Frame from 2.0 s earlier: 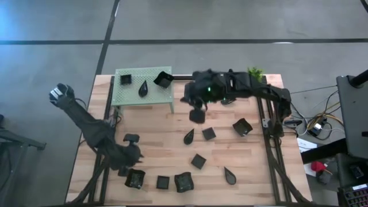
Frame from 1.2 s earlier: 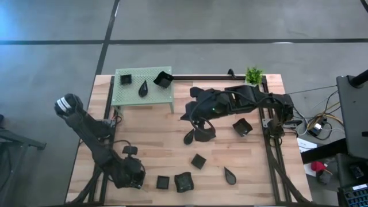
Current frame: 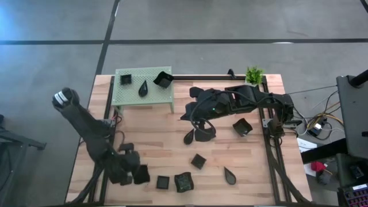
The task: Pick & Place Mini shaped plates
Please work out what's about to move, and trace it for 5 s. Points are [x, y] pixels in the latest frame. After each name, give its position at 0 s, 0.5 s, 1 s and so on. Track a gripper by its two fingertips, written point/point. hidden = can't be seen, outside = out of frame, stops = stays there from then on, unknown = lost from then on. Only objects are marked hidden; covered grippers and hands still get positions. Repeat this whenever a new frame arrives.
black wavy square plate: [141, 174] [146, 139] [152, 106] [157, 90] [161, 83] [165, 78] [166, 81] [164, 80] [163, 79] stops
robot's left gripper: [139, 167]/[139, 167] [145, 137]/[145, 137] [143, 98]/[143, 98] [154, 81]/[154, 81] [158, 77]/[158, 77] [158, 77]/[158, 77] [157, 76]/[159, 77] [161, 78]/[162, 79] [159, 79]/[160, 80] [157, 74]/[159, 76] [155, 92]/[155, 94]
robot's right gripper: [182, 119]/[182, 119] [183, 114]/[183, 113] [184, 108]/[184, 108] stops

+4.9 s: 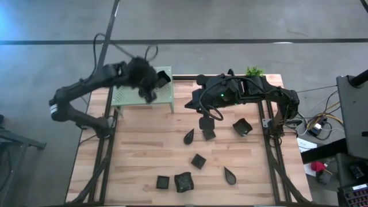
small black square plate: [163, 182] [163, 182] [163, 182] [163, 182] [163, 182] [163, 182] [162, 182] [162, 182] [161, 179] [158, 162] [152, 127]
robot's left gripper: [157, 85]/[158, 87] [151, 127]/[151, 129] [155, 158]/[154, 161] [160, 174]/[159, 176] [160, 176]/[160, 178] [160, 175]/[160, 178] [161, 175]/[160, 178] [160, 177]/[159, 178] [159, 178]/[159, 178] [156, 163]/[156, 163] [147, 126]/[147, 126]

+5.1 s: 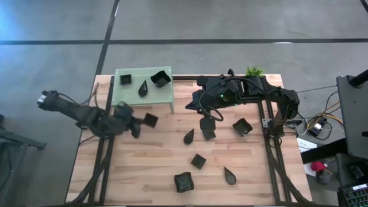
small black square plate: [151, 120] [133, 92] [116, 80] [121, 80] [126, 79] stops
robot's left gripper: [145, 120]/[145, 120] [128, 94]/[128, 94] [117, 85]/[117, 85] [119, 85]/[119, 85] [123, 86]/[123, 86] [123, 82]/[123, 82] [123, 78]/[123, 78] [123, 80]/[123, 80] stops

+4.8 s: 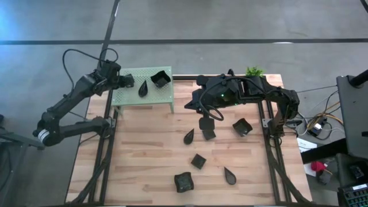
robot's left gripper: [121, 80]/[123, 80] [122, 77]/[124, 77] [128, 85]/[128, 85] [142, 104]/[142, 104] [155, 124]/[155, 124] [163, 130]/[163, 130] stops
robot's right gripper: [185, 107]/[185, 107] [185, 107]/[185, 107] [189, 111]/[189, 111] [194, 123]/[194, 123] [194, 130]/[194, 130] [197, 135]/[197, 135] [196, 131]/[197, 129] [194, 132]/[196, 130] [192, 132]/[193, 131] stops

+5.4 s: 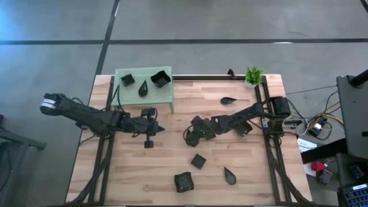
black teardrop plate: [190, 137] [185, 135] [176, 128] [175, 126] [173, 124] [173, 123] [173, 120] [172, 118] stops
robot's left gripper: [164, 130]/[164, 130] [164, 131]/[164, 131] [167, 127]/[167, 130] [170, 123]/[171, 126] [167, 121]/[168, 124] [169, 120]/[170, 123] [167, 114]/[169, 117] [167, 113]/[169, 116] stops
robot's right gripper: [190, 135]/[190, 135] [184, 131]/[185, 131] [176, 123]/[176, 123] [173, 121]/[173, 121] [173, 120]/[173, 120] [174, 119]/[174, 119] [173, 116]/[173, 116] stops

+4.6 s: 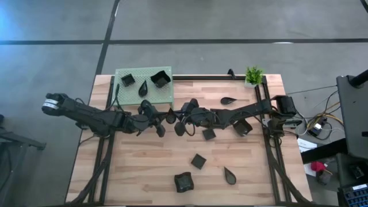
black teardrop plate: [171, 117] [171, 117] [170, 117] [169, 119] [160, 109] [150, 98] [141, 88] stops
robot's left gripper: [168, 113]/[168, 113] [168, 113]/[168, 113] [169, 113]/[169, 113] [168, 114]/[168, 114] [159, 109]/[159, 109] [138, 89]/[138, 89] [138, 86]/[138, 86] [141, 86]/[141, 86] [140, 83]/[140, 83] stops
robot's right gripper: [172, 113]/[172, 113] [172, 114]/[172, 113] [171, 115]/[173, 111] [171, 115]/[174, 110] [177, 115]/[180, 109] [182, 118]/[184, 112] stops

